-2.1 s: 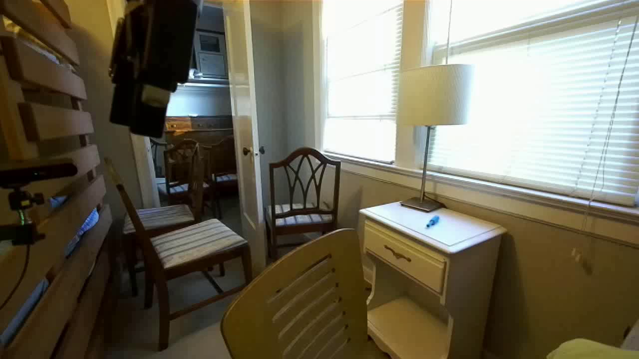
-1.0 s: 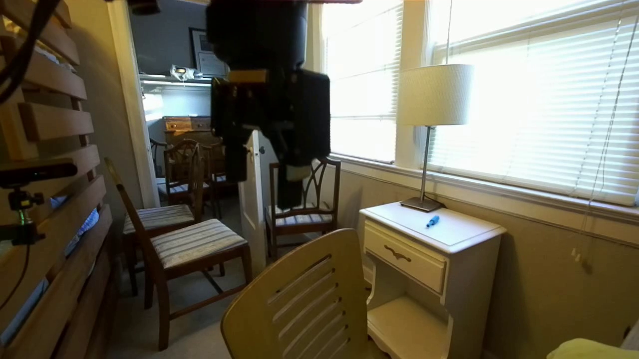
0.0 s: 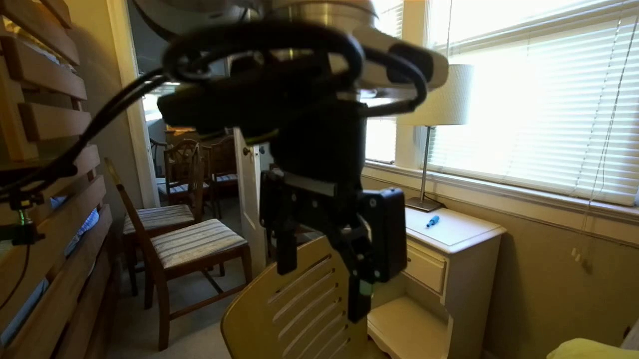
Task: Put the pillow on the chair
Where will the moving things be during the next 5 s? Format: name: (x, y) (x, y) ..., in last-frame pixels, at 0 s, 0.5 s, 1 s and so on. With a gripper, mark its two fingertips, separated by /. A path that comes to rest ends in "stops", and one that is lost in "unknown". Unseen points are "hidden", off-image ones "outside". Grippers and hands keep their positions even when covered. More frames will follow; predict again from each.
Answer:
yellow pillow: (595, 351) (595, 351) (595, 351) (595, 351) (595, 351) (595, 351) (595, 351) (589, 350) (567, 346) (525, 339) (482, 333)
gripper: (358, 316)/(291, 275) outside/(327, 321) outside outside outside outside outside outside outside outside (388, 321)/(384, 320)

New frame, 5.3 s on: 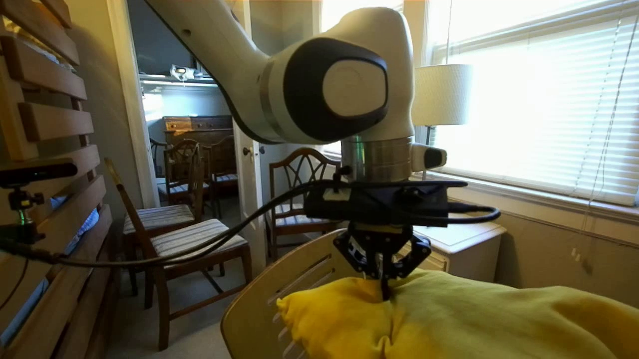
yellow pillow: (459, 329) (410, 321) (361, 313) (328, 309) (348, 308) (356, 313) (337, 323) (326, 330) (324, 334) (334, 337) (334, 337)
gripper: (385, 299)/(381, 298) (366, 264)/(362, 263) (344, 244)/(341, 244) (344, 249)/(341, 248) (358, 247)/(355, 246) (372, 249)/(369, 248) (338, 275)/(335, 274) (326, 294)/(324, 292) (320, 315)/(315, 311) (337, 316)/(316, 297) (375, 277)/(340, 257)

